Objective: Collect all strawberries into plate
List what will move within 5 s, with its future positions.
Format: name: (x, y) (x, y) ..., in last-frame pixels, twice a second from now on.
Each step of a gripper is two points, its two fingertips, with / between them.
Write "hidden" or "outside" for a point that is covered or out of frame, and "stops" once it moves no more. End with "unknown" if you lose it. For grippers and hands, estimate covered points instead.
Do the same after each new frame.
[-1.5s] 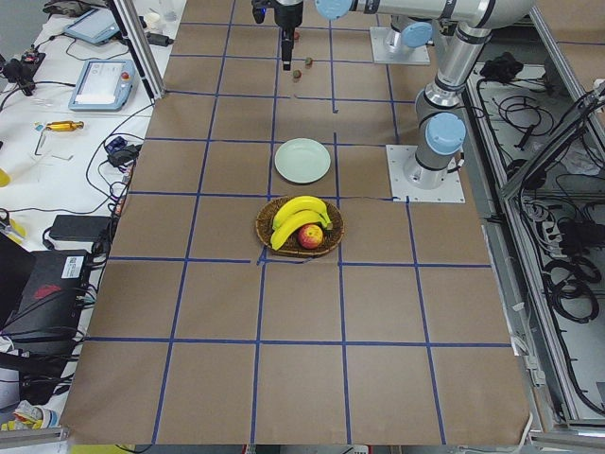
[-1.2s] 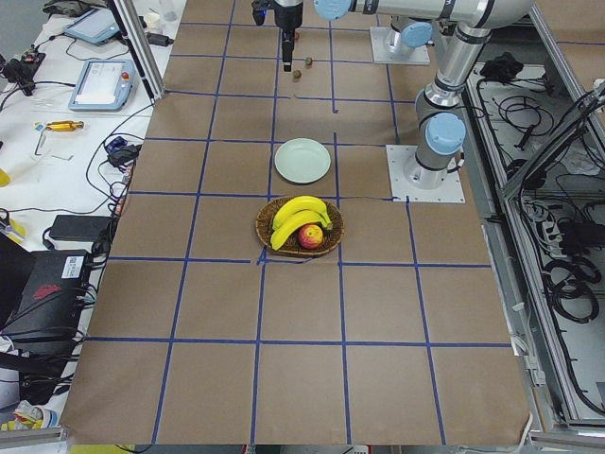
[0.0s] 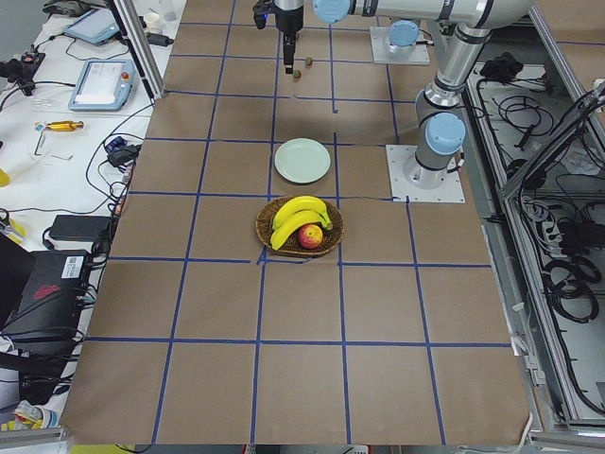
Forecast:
red strawberry: (296, 36) hidden hidden hidden hidden hidden hidden hidden (312, 100) stops
robot's right gripper: outside (290, 28)/(291, 17) (295, 38)/(297, 27) (299, 39)/(301, 30) (299, 38)/(300, 34) (282, 33)/(284, 29) (293, 69)/(295, 65) (317, 100)/(318, 95) (314, 100)/(315, 92) (301, 72)/(302, 58) (309, 60)/(308, 46)

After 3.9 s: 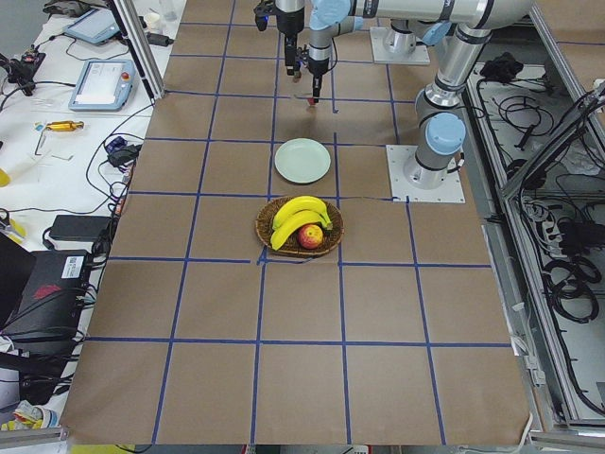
red strawberry: hidden hidden hidden (308, 61) (308, 61) hidden hidden hidden (302, 111) stops
robot's right gripper: (316, 102)/(317, 96) (303, 80)/(305, 67) (306, 60)/(305, 46) (314, 64)/(313, 51) (312, 67)/(312, 56) (311, 65)/(310, 60) (303, 71)/(303, 67) (303, 99)/(304, 94) (304, 116)/(306, 110) (295, 92)/(299, 78) (295, 78)/(296, 64)

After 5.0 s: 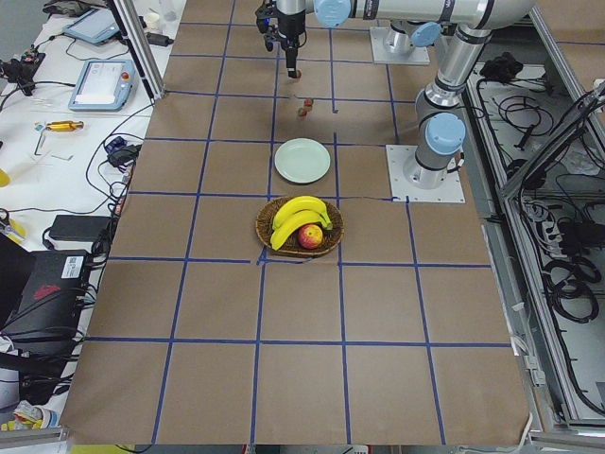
red strawberry: (297, 74) (296, 78) (295, 81) (294, 85) (296, 102) stops
robot's right gripper: (295, 78)/(295, 64) (296, 81)/(296, 70) (298, 76)/(299, 72) (292, 91)/(294, 87) (294, 108)/(296, 104) (290, 84)/(294, 74) (296, 29)/(298, 17) outside outside stops

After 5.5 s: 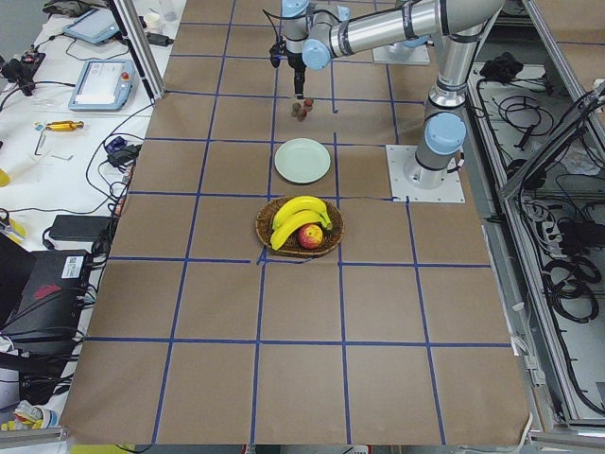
red strawberry: (308, 101) (308, 101) (308, 101) (308, 102) (305, 105) (298, 112) (296, 125) (296, 140) (295, 156) stops
robot's left gripper: (301, 101)/(303, 84) (304, 109)/(303, 95) (311, 109)/(305, 96) (317, 111)/(312, 101) (311, 105)/(309, 100) (306, 115)/(305, 111) (303, 144)/(302, 139) (305, 151)/(304, 142) (290, 117)/(292, 101) (297, 109)/(301, 96) (297, 112)/(301, 101)

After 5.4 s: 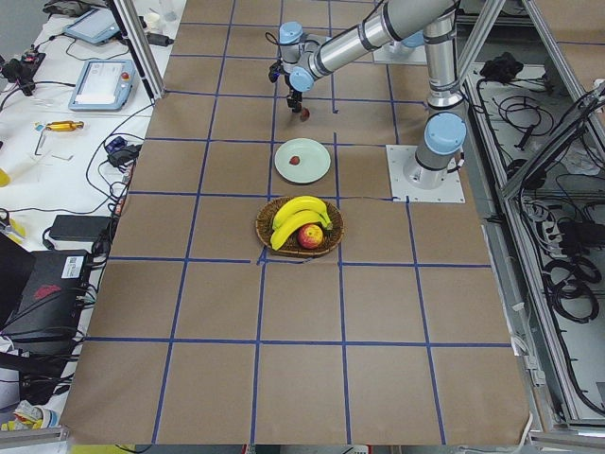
red strawberry: (304, 113) (304, 113) (304, 113) hidden hidden hidden (304, 113) hidden hidden hidden (304, 152)
red strawberry: (296, 107) (292, 106) (288, 105) (296, 128) (306, 154) (306, 158) (305, 161) stops
robot's left gripper: (296, 113)/(300, 102) (295, 110)/(298, 103) (288, 107)/(290, 102) (296, 134)/(297, 128) (310, 151)/(311, 138) (302, 125)/(300, 110) (307, 119)/(304, 105) (304, 116)/(303, 110) (297, 130)/(298, 124) (300, 149)/(301, 143) (287, 130)/(290, 113)

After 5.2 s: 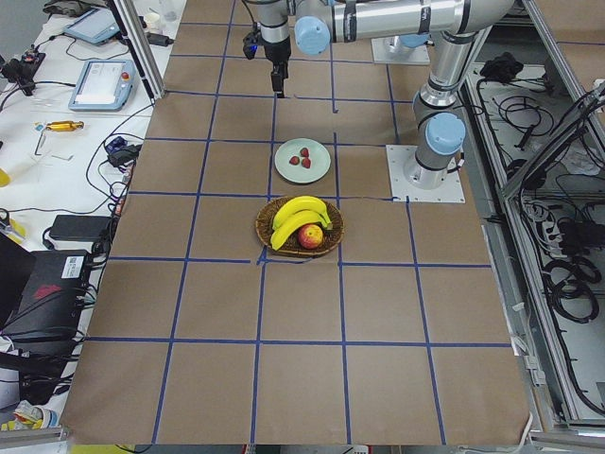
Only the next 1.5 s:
robot's left gripper: (282, 101)/(285, 83) (279, 74)/(283, 55) (276, 78)/(280, 60) (277, 79)/(282, 60)

